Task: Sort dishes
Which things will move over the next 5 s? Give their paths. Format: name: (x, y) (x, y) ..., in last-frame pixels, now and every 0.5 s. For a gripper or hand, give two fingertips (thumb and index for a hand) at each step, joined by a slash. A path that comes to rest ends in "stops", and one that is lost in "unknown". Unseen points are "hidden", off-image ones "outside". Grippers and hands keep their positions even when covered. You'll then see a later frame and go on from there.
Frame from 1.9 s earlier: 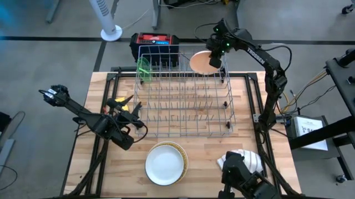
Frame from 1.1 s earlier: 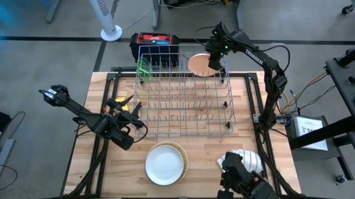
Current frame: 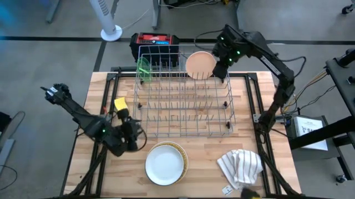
robot's left gripper: (142, 121)/(144, 130) (139, 143)/(139, 152) (139, 160)/(139, 167) (145, 169)/(146, 176) (148, 172)/(148, 179) (148, 168)/(149, 175) stops
robot's right gripper: (215, 69)/(217, 67) (214, 91)/(215, 88) (207, 130)/(209, 125) (207, 146)/(209, 141) (195, 160)/(197, 154) (187, 160)/(191, 155) (181, 162)/(186, 158) (179, 162)/(184, 158) (179, 159)/(182, 157) (180, 156)/(180, 156) (177, 155)/(177, 155)

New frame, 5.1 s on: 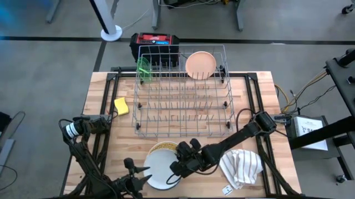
white plate: (163, 169) (161, 163) (161, 162) (162, 161) (164, 160) (164, 158) (162, 155) (166, 144) (171, 131) stops
robot's left gripper: (150, 168)/(152, 174) (147, 163)/(150, 170) (143, 159)/(146, 167) (141, 158)/(146, 169) (143, 157)/(148, 167) (146, 152)/(151, 161) (150, 157)/(151, 158) (157, 136)/(157, 136) (158, 129)/(158, 130) (158, 127)/(159, 129) (156, 130)/(157, 132)
robot's right gripper: (175, 154)/(175, 154) (174, 148)/(174, 148) (172, 146)/(172, 146) (177, 149)/(177, 149) (179, 148)/(179, 148) (179, 149)/(179, 149) (178, 150)/(178, 150) (178, 138)/(181, 134) (182, 126)/(186, 117) (182, 123)/(182, 122) (185, 128)/(186, 127)

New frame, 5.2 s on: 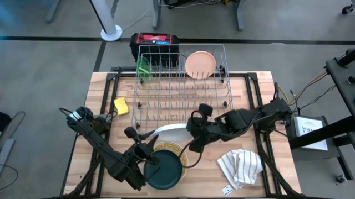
white plate: (172, 133) (185, 107) (177, 61) (168, 47) (161, 43) (160, 48) (162, 51) (166, 53) (167, 57) (168, 61) (170, 64)
robot's left gripper: (155, 131)/(157, 134) (149, 124)/(152, 131) (137, 111)/(142, 117) (134, 108)/(138, 114) (130, 103)/(134, 108) stops
robot's right gripper: (188, 127)/(188, 126) (199, 102)/(200, 101) (192, 61)/(192, 60) (181, 47)/(182, 47) (173, 41)/(174, 40) (171, 42)/(171, 41) (174, 48)/(174, 47) (178, 50)/(178, 49) (179, 55)/(179, 54) (179, 58)/(180, 58) (179, 60)/(180, 58)

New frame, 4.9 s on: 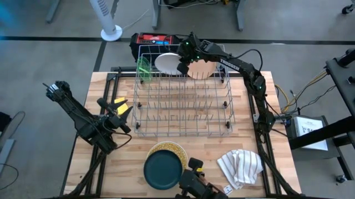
hand on the right: (192, 184)/(200, 176) (192, 184)/(200, 176) (193, 184)/(202, 177) (194, 184)/(203, 177) (197, 184)/(206, 178) (204, 185)/(212, 180) (199, 184)/(207, 178) (196, 182)/(205, 177) (195, 181)/(203, 175) (209, 193)/(217, 188) outside
robot's right gripper: (179, 60)/(180, 58) (179, 59)/(180, 58) (178, 60)/(179, 58) (177, 60)/(179, 55) (180, 57)/(183, 51) (189, 57)/(189, 57) (187, 58)/(187, 58) (181, 57)/(181, 57) (179, 52)/(179, 52) (191, 53)/(191, 53) (196, 74)/(196, 74)

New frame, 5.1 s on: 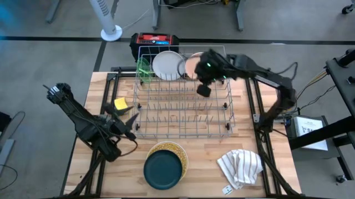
robot's left gripper: (134, 107)/(139, 112) (144, 131)/(145, 138) (138, 153)/(138, 161) (137, 165)/(138, 172) (141, 171)/(143, 178) (143, 172)/(145, 179) (145, 173)/(147, 180) (146, 173)/(148, 179) stops
robot's right gripper: (197, 79)/(197, 79) (204, 111)/(204, 111) (202, 138)/(202, 138) (192, 156)/(192, 156) (187, 164)/(187, 163) (181, 168)/(184, 164) (178, 169)/(182, 164) (178, 167)/(182, 162) (178, 165)/(181, 161) (177, 164)/(179, 162) (176, 161)/(176, 161)

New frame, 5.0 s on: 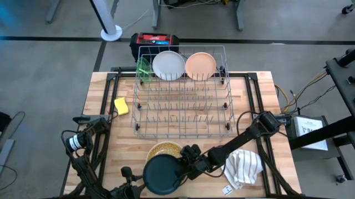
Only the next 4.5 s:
dark teal plate: (163, 174) (170, 168) (177, 135) (188, 109) (200, 85) (212, 62) (201, 62) (196, 59) (192, 65) (194, 68)
robot's left gripper: (146, 175)/(148, 182) (141, 179)/(143, 186) (140, 175)/(141, 181) (138, 160)/(140, 165) (138, 154)/(139, 160) (137, 149)/(139, 155) (133, 139)/(136, 146) (132, 129)/(135, 135) (133, 117)/(137, 123) (132, 108)/(137, 114)
robot's right gripper: (176, 161)/(176, 161) (182, 154)/(182, 154) (194, 122)/(194, 122) (209, 77)/(209, 77) (222, 54)/(222, 54) (225, 49)/(225, 49) (210, 47)/(210, 47) (204, 43)/(204, 43) (199, 48)/(199, 48) (202, 48)/(202, 48)

